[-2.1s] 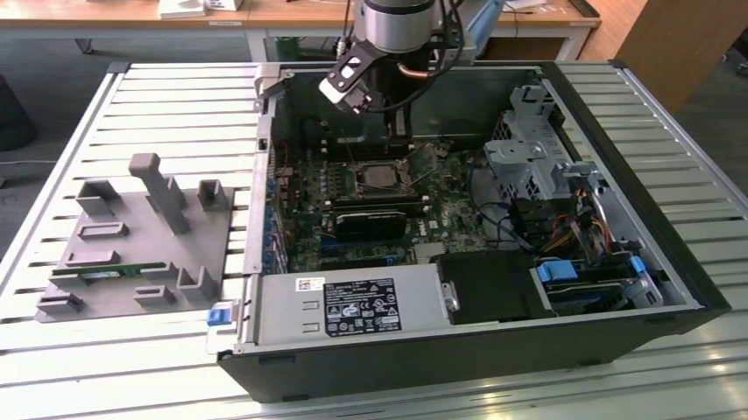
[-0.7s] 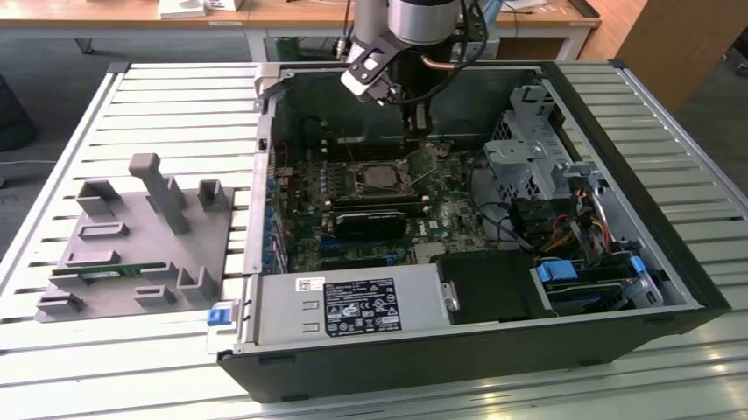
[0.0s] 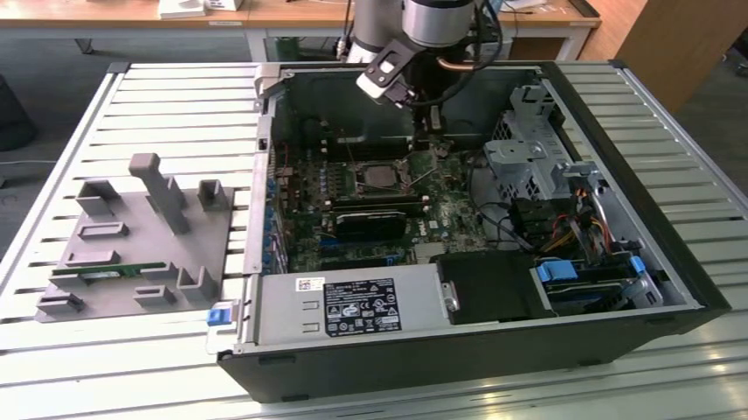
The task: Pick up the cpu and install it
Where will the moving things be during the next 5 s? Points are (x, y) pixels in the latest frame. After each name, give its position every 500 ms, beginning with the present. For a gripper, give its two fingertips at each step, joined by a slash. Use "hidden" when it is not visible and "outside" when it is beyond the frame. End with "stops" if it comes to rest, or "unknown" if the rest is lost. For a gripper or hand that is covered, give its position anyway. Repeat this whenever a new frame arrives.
gripper: (420, 154)/(420, 154) (424, 154)/(424, 154) (431, 154)/(431, 153) (436, 153)/(436, 153) (439, 153)/(439, 152) (442, 153)/(442, 153) (445, 153)/(445, 152) (447, 154)/(447, 154) (446, 158)/(446, 157) (443, 159)/(442, 158) (435, 159)/(435, 159)

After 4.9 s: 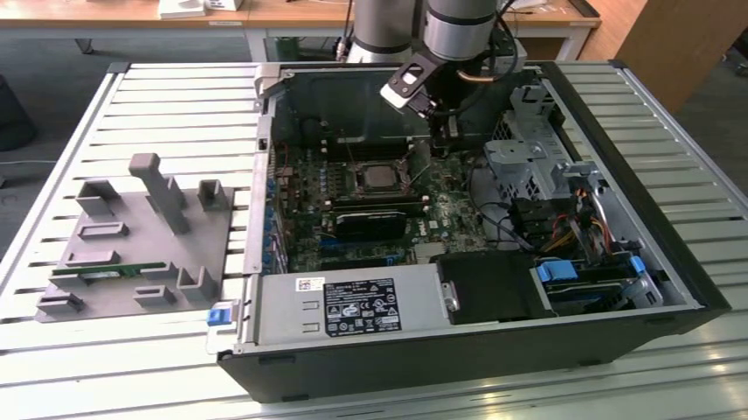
metal CPU socket retention bracket: (417, 162) (414, 161) (410, 161) (406, 160) (401, 161) (396, 162) (381, 175) stops
gripper: (436, 159)/(436, 159) (427, 159)/(427, 159) (417, 160)/(417, 160) (416, 161)/(416, 161) (414, 163)/(414, 163) (412, 165)/(412, 165) (407, 166)/(407, 166) (401, 167)/(401, 167) (399, 168)/(398, 168) stops

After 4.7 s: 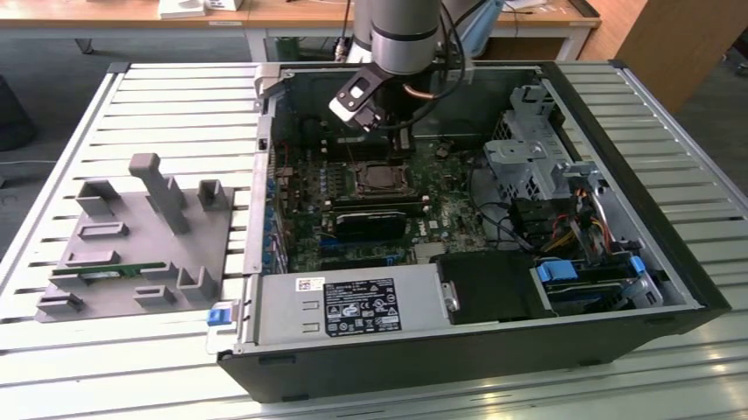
gripper: (396, 169)/(396, 169) (393, 169)/(393, 169) (390, 170)/(390, 169) (386, 170)/(386, 170) (383, 170)/(383, 170) (382, 170)/(382, 170) (382, 169)/(382, 168) (383, 162)/(383, 162) (384, 153)/(384, 153) (384, 145)/(384, 144) (384, 145)/(384, 144)

